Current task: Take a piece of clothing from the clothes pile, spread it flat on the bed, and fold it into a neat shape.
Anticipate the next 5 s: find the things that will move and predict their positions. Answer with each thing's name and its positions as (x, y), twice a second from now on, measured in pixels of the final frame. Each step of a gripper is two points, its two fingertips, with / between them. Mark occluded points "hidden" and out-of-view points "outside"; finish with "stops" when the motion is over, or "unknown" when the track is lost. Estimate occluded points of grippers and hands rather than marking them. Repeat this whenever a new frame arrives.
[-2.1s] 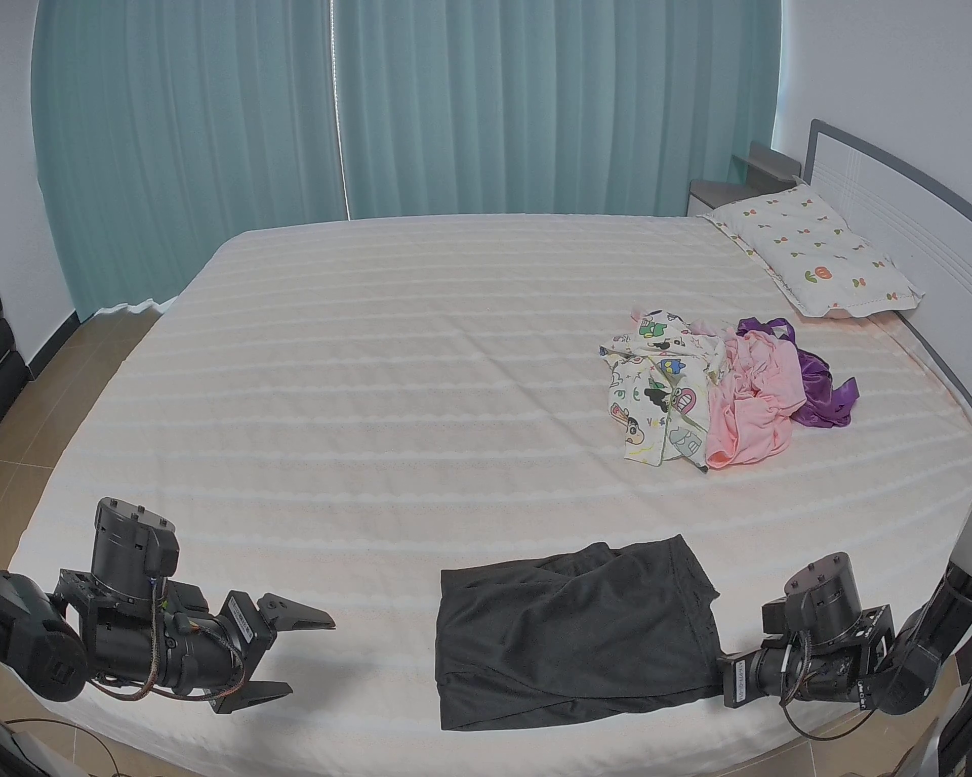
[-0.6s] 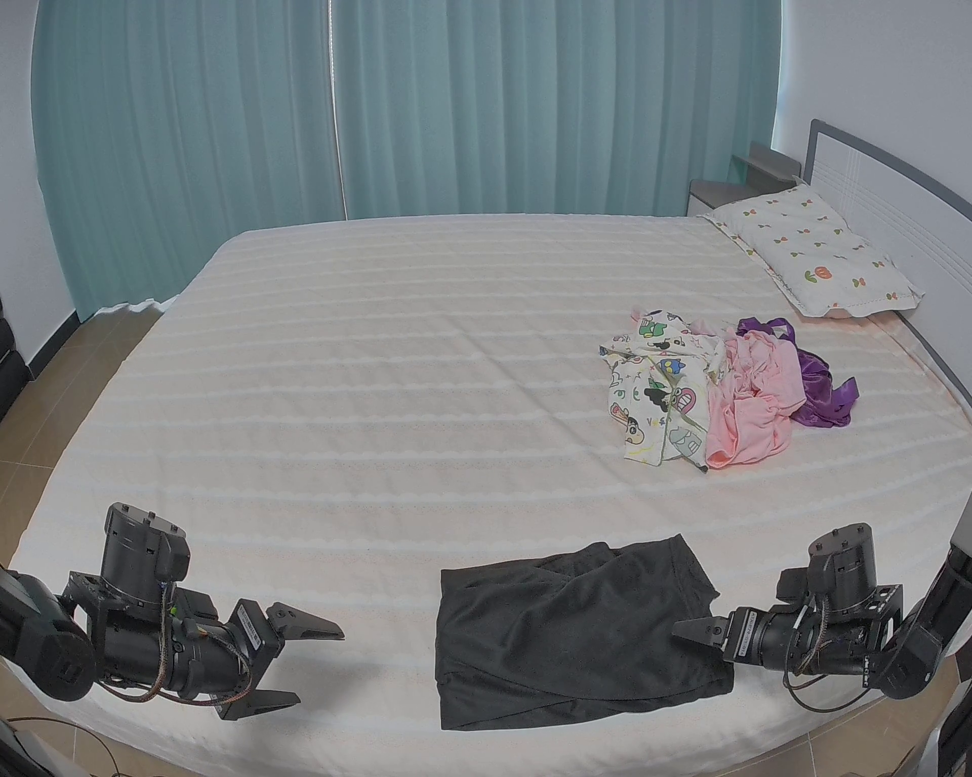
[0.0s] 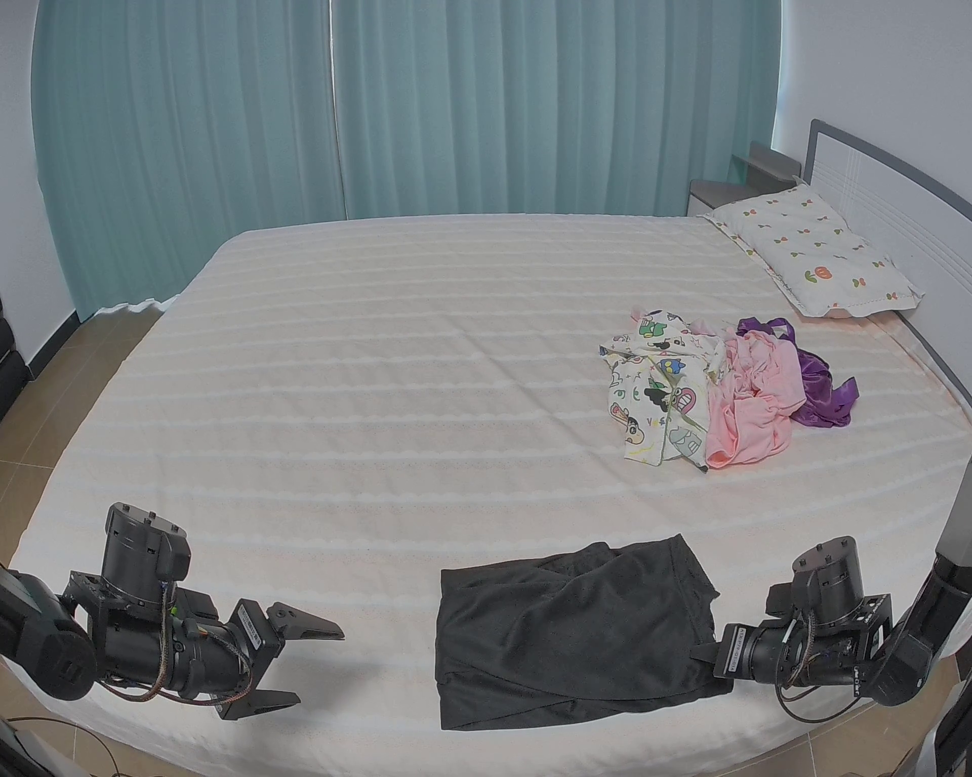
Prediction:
robot's right gripper: (694, 647)/(705, 649) (727, 660)/(730, 661) (708, 622)/(761, 637) (670, 525)/(722, 551) (671, 535)/(674, 536) (688, 514)/(691, 516) (699, 512)/(702, 515) (689, 512)/(730, 553) (690, 611)/(737, 632) (718, 650)/(728, 652) (738, 665)/(741, 665)

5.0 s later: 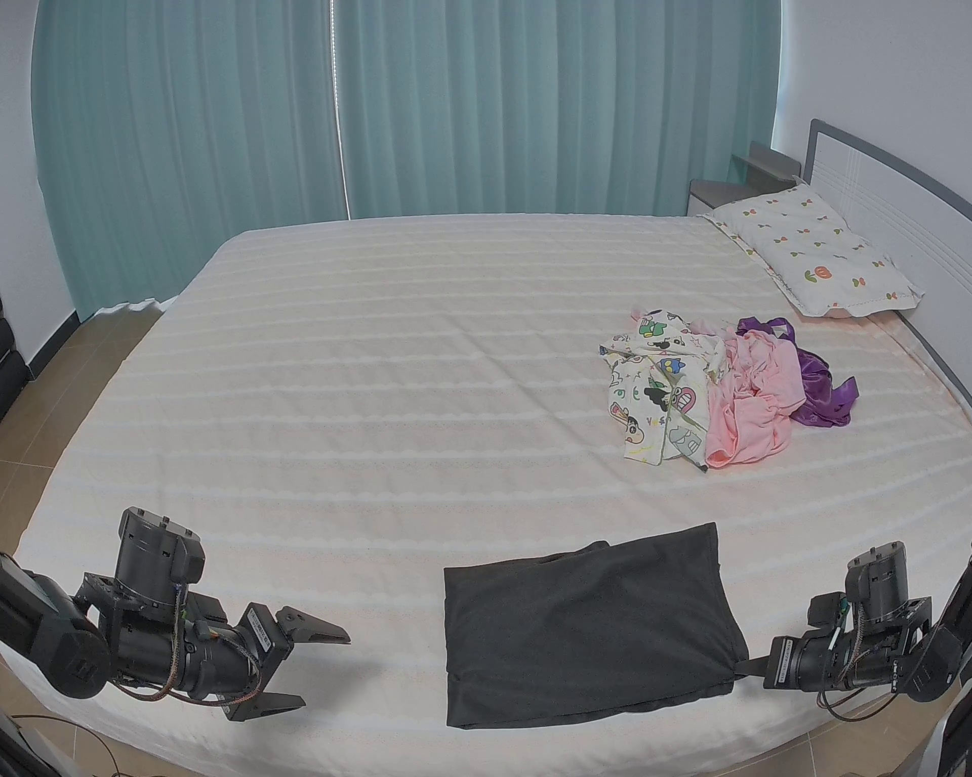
black folded garment: (591, 631) (592, 631) (593, 631) (594, 631) (594, 631) (594, 631) (593, 632) (593, 633) (596, 634) (603, 636) (612, 630)
robot's right gripper: (738, 665)/(741, 665) (747, 668)/(749, 668) (748, 673)/(755, 673) (725, 617)/(773, 628) (680, 582)/(729, 596) (659, 583)/(705, 591) (663, 605)/(703, 604) (646, 615)/(686, 612) (661, 618)/(665, 617) (676, 615)/(679, 615) (693, 606)/(696, 607)

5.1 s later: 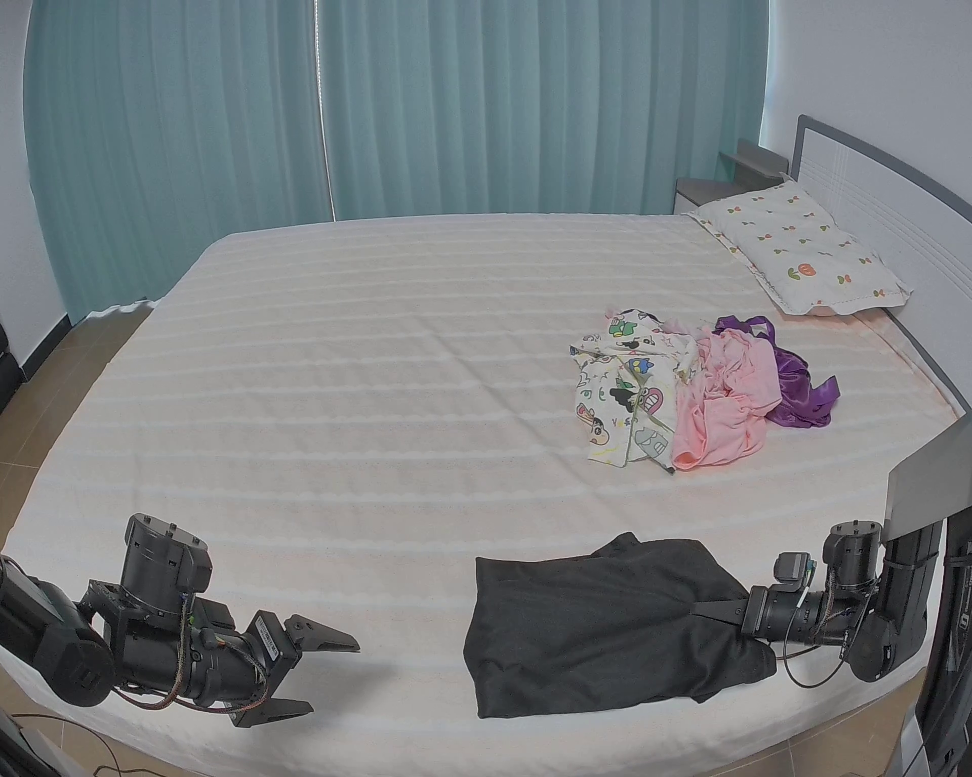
black folded garment: (614, 628) (617, 625) (620, 623) (595, 624) (575, 628) (572, 634) stops
robot's right gripper: (695, 604)/(698, 605) (704, 605)/(706, 606) (709, 600)/(712, 601) (705, 599)/(712, 602) (705, 581)/(733, 594) (682, 560)/(703, 581) (688, 572)/(689, 574) (686, 563)/(708, 600) (679, 578)/(682, 584) (690, 569)/(691, 571) (684, 547)/(714, 581)

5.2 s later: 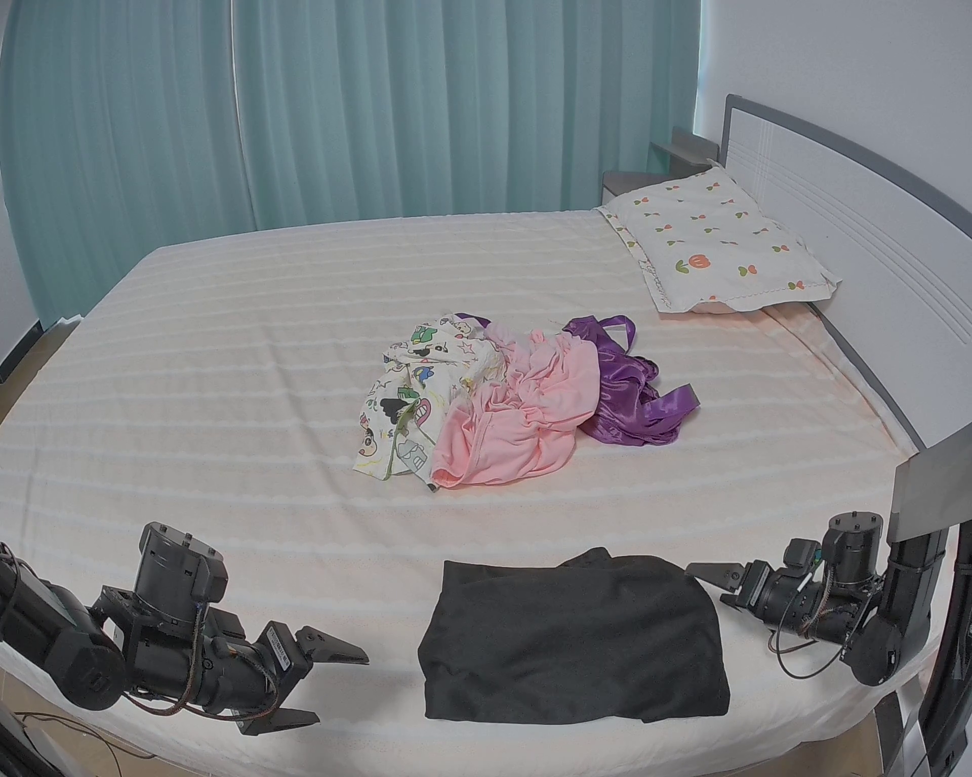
black folded garment: (573, 639) (572, 619) (571, 612) (573, 613) (575, 615) (574, 615) (574, 615) (574, 615) (572, 616) stops
robot's left gripper: (318, 717)/(367, 659) (319, 719)/(369, 662) (319, 720)/(369, 663) (319, 720)/(369, 663) (331, 702)/(380, 645) (386, 677)/(446, 628) (411, 678)/(477, 644) (441, 667)/(463, 659) (433, 687)/(437, 685) (404, 667)/(469, 639) (422, 566)/(480, 526)
robot's right gripper: (691, 564)/(723, 592) (695, 609)/(732, 632) (682, 643)/(719, 657) (714, 667)/(717, 668) (721, 673)/(729, 674) (696, 668)/(742, 674) (694, 666)/(740, 672) (695, 658)/(740, 667) stops

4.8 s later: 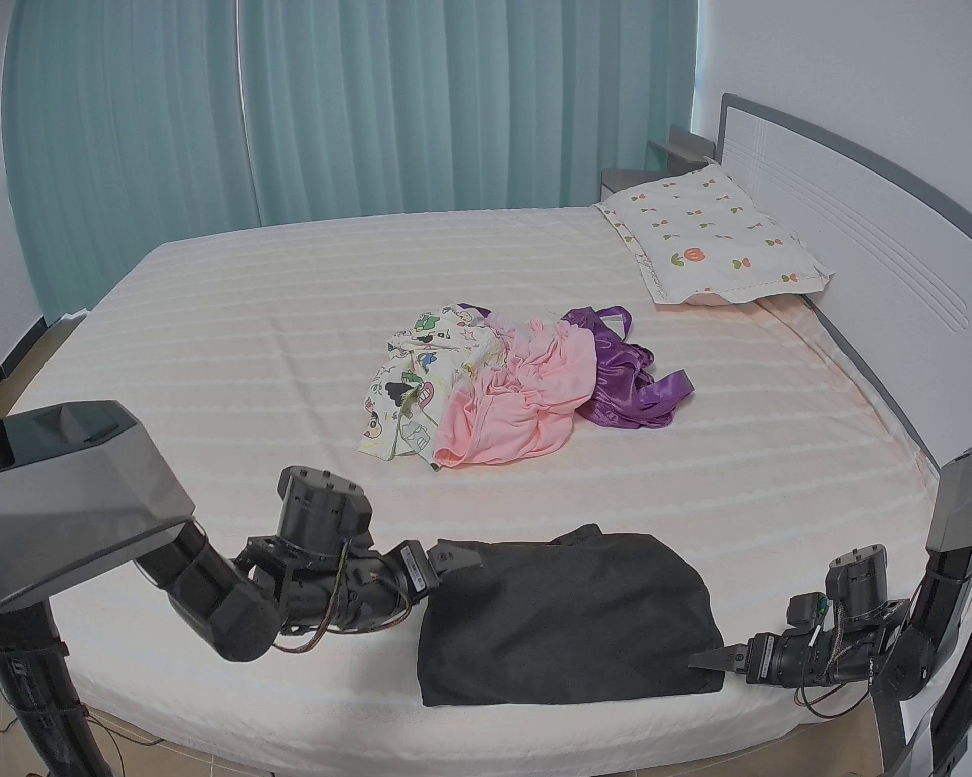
robot's left gripper: (416, 601)/(476, 563) (432, 558)/(473, 529) (444, 542)/(447, 539) (439, 537)/(442, 534) (436, 538)/(439, 535) (428, 535)/(431, 532) (428, 539)/(431, 536) (427, 539)/(430, 537) (421, 538)/(424, 536) (404, 546)/(438, 512) (356, 505)/(400, 450)
robot's right gripper: (693, 657)/(738, 667) (690, 651)/(735, 662) (678, 554)/(715, 585) (666, 528)/(684, 556) (681, 532)/(683, 534) (674, 519)/(691, 548) (662, 530)/(675, 553) (671, 530)/(672, 533) (675, 512)/(676, 514) (663, 498)/(683, 536) (717, 462)/(736, 509)

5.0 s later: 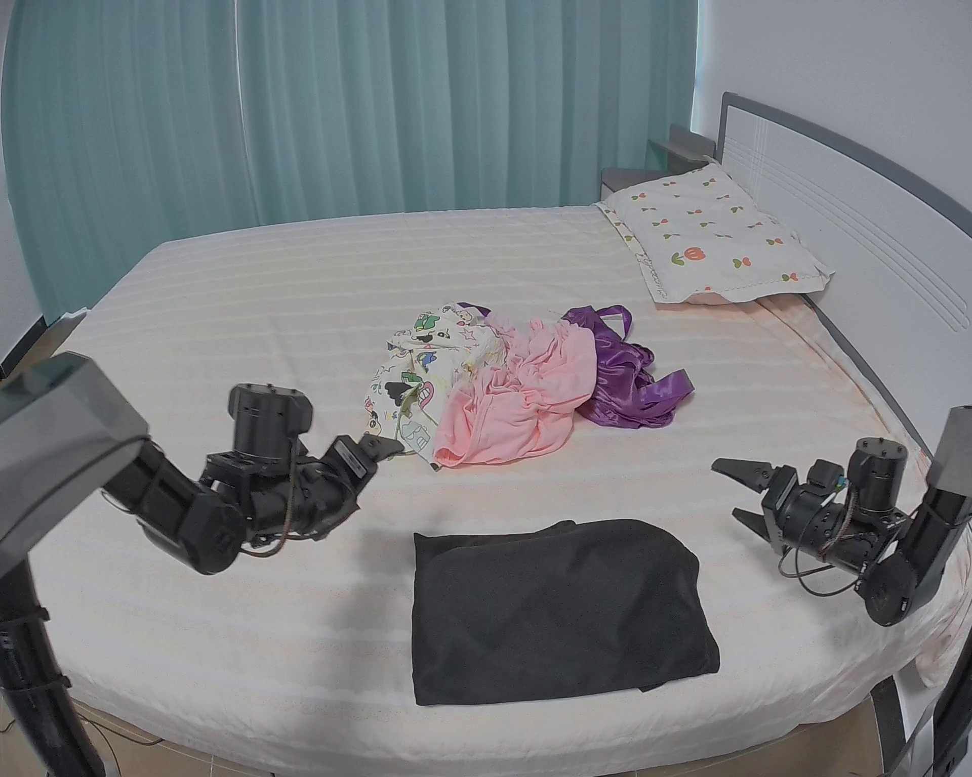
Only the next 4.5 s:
robot's left gripper: (356, 505)/(400, 450) (208, 465)/(257, 408) (47, 519)/(88, 484) outside/(19, 576) outside/(17, 601) (4, 628)/(65, 645) (41, 640)/(110, 680) (50, 648)/(119, 688) stops
robot's right gripper: (717, 462)/(736, 509) (808, 433)/(821, 471) (881, 519)/(887, 534) (878, 693)/(900, 642) (896, 687)/(937, 630) (914, 653)/(967, 617) stops

